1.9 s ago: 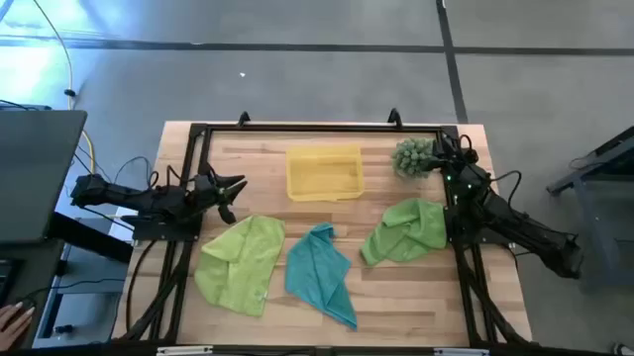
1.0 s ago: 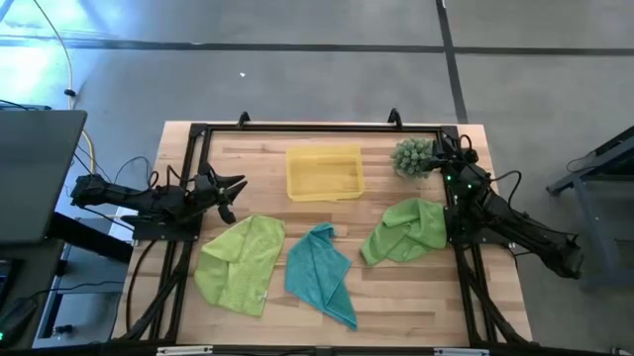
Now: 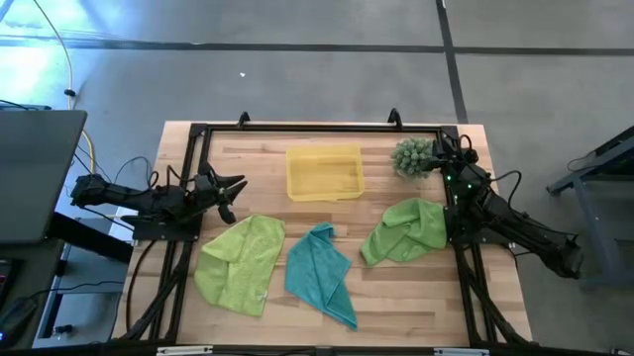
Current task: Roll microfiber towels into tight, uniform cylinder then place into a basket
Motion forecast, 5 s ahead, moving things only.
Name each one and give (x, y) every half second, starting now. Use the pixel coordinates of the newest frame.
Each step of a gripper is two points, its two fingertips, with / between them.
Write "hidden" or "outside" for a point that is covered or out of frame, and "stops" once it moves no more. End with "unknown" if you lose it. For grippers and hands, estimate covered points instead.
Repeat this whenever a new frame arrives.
robot's left gripper: (246, 177)/(248, 182) (246, 177)/(248, 182) (245, 177)/(247, 181) (245, 176)/(247, 180) (238, 179)/(239, 184) (228, 173)/(229, 179) (243, 165)/(245, 170) (283, 176)/(285, 182) (318, 214)/(319, 219) (321, 245)/(321, 250) (314, 266)/(314, 271)
robot's right gripper: (434, 141)/(442, 140) (434, 141)/(442, 140) (434, 141)/(442, 140) (434, 141)/(442, 140) (434, 141)/(442, 140) (434, 141)/(442, 140) (434, 141)/(442, 140) (433, 141)/(441, 140) (418, 147)/(424, 146) (410, 154)/(412, 150) (407, 166)/(408, 160)

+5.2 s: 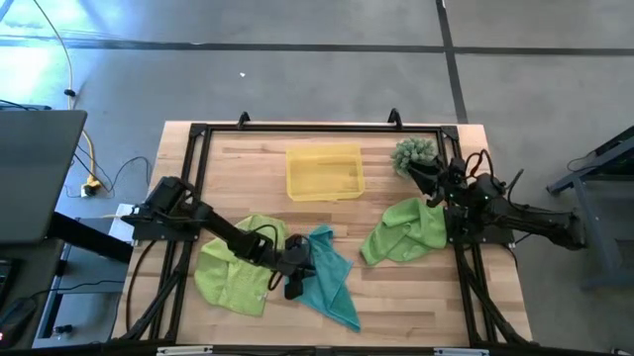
lime microfiber towel: (241, 264) (241, 264) (241, 264) (241, 264) (241, 264) (241, 264) (240, 264) (234, 265) (224, 268) stops
green microfiber towel: (406, 231) (406, 231) (406, 231) (406, 231) (408, 236) (417, 257) (428, 272) stops
robot's left gripper: (313, 273)/(313, 278) (316, 285)/(315, 290) (334, 280)/(333, 286) (320, 276)/(319, 281) (315, 282)/(315, 287) (310, 286)/(309, 291) (283, 274)/(284, 279) (248, 264)/(250, 269) (215, 272)/(217, 277) (249, 280)/(250, 285) (269, 264)/(271, 269)
robot's right gripper: (407, 169)/(407, 163) (405, 177)/(405, 170) (391, 189)/(391, 180) (378, 232)/(377, 225) (385, 250)/(386, 243) (409, 284)/(410, 278) (417, 302)/(415, 298) (400, 294)/(395, 287) (379, 270)/(376, 261) (374, 262)/(373, 254) (354, 268)/(356, 259)

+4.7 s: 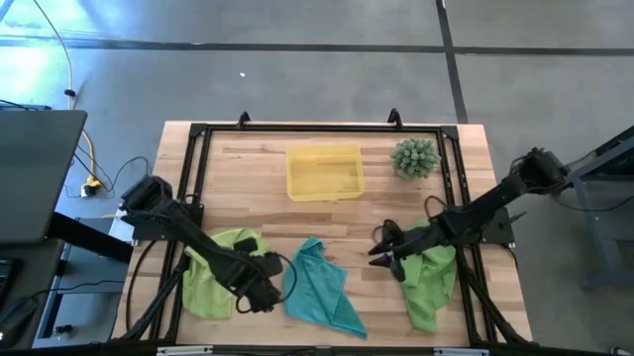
teal microfiber towel: (320, 289) (320, 289) (321, 289) (324, 287) (330, 284) (335, 281) stops
robot's left gripper: (264, 270)/(265, 275) (268, 266)/(269, 271) (263, 273)/(265, 278) (267, 273)/(268, 278) (305, 284)/(305, 290) (309, 279)/(309, 284) (292, 300)/(292, 305) (296, 298)/(297, 303) (300, 293)/(300, 299) stops
robot's right gripper: (367, 265)/(367, 256) (346, 268)/(348, 260) (340, 280)/(341, 271) (357, 270)/(358, 260) (362, 264)/(363, 254) (367, 261)/(367, 251) (381, 244)/(382, 235) (376, 241)/(377, 231) (372, 244)/(375, 235) (370, 239)/(375, 228) (372, 242)/(375, 235)

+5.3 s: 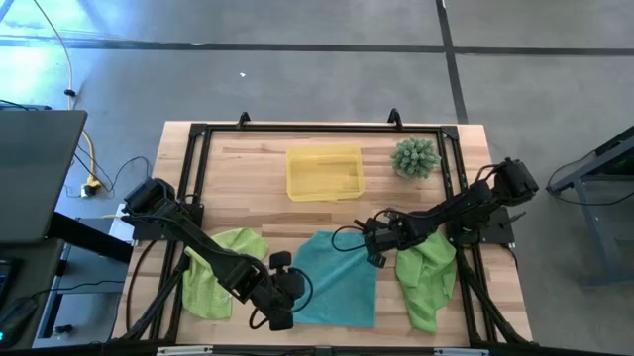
teal microfiber towel: (335, 280) (334, 280) (333, 284) (333, 294) stops
robot's left gripper: (302, 289)/(302, 295) (315, 256)/(317, 261) (336, 251)/(336, 257) (346, 266)/(345, 272) (350, 284)/(347, 290) (330, 311)/(326, 316) (343, 284)/(341, 290) (349, 291)/(346, 297) (345, 291)/(342, 296) (349, 286)/(347, 292) (351, 281)/(349, 287)
robot's right gripper: (373, 239)/(374, 239) (362, 247)/(362, 247) (354, 255)/(354, 255) (357, 275)/(357, 275) (351, 281)/(351, 281) (351, 267)/(351, 267) (359, 292)/(359, 292) (351, 285)/(351, 285) stops

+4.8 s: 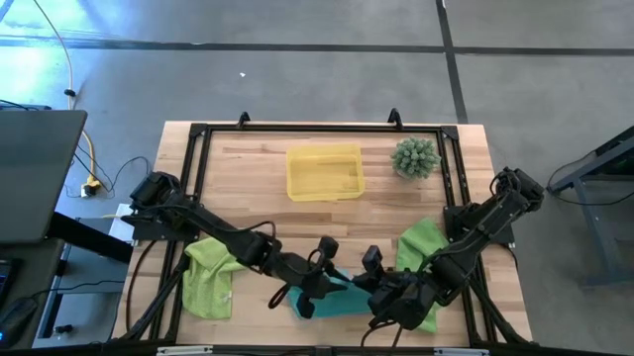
teal microfiber towel: (333, 294) (334, 297) (334, 302) (339, 294) (344, 286) (346, 284) (346, 283) (336, 274) (323, 235) (322, 224) (322, 234)
robot's left gripper: (351, 281)/(349, 286) (350, 288)/(347, 294) (333, 306)/(330, 311) (332, 304)/(329, 309) (325, 298)/(323, 303) (318, 293)/(316, 299) (318, 287)/(318, 289) (300, 267)/(300, 267) (292, 216)/(292, 216) (288, 185)/(288, 185) (289, 265)/(289, 265)
robot's right gripper: (353, 281)/(353, 281) (350, 275)/(350, 275) (351, 264)/(351, 264) (352, 250)/(352, 250) (352, 250)/(352, 250) (352, 250)/(352, 250) (353, 250)/(353, 250) (360, 229)/(360, 229) (364, 209)/(364, 209) (368, 183)/(368, 183) (368, 253)/(368, 253)

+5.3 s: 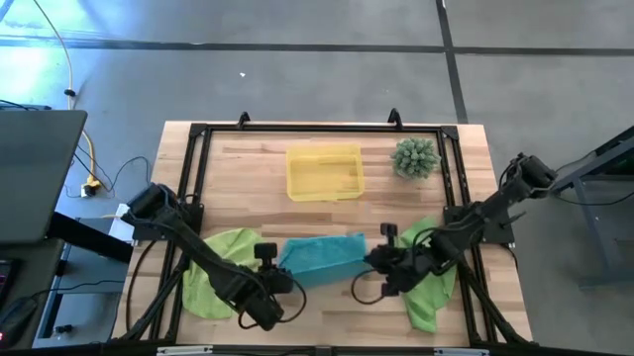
teal microfiber towel: (323, 259) (320, 226) (321, 205) (318, 239) (317, 244) (315, 246) (314, 248) (314, 246) stops
robot's left gripper: (284, 270)/(284, 270) (278, 207)/(278, 207) (285, 203)/(285, 203) (283, 271)/(283, 271) (281, 268)/(281, 268) (277, 294)/(277, 294) (276, 268)/(276, 268) (277, 249)/(277, 249) (280, 245)/(280, 245) (278, 237)/(278, 237) (279, 232)/(279, 232)
robot's right gripper: (362, 256)/(362, 256) (356, 194)/(356, 194) (358, 202)/(358, 202) (360, 265)/(360, 265) (358, 256)/(358, 256) (357, 273)/(357, 273) (355, 255)/(355, 255) (350, 234)/(350, 234) (350, 232)/(350, 232) (348, 225)/(348, 225) (347, 224)/(348, 224)

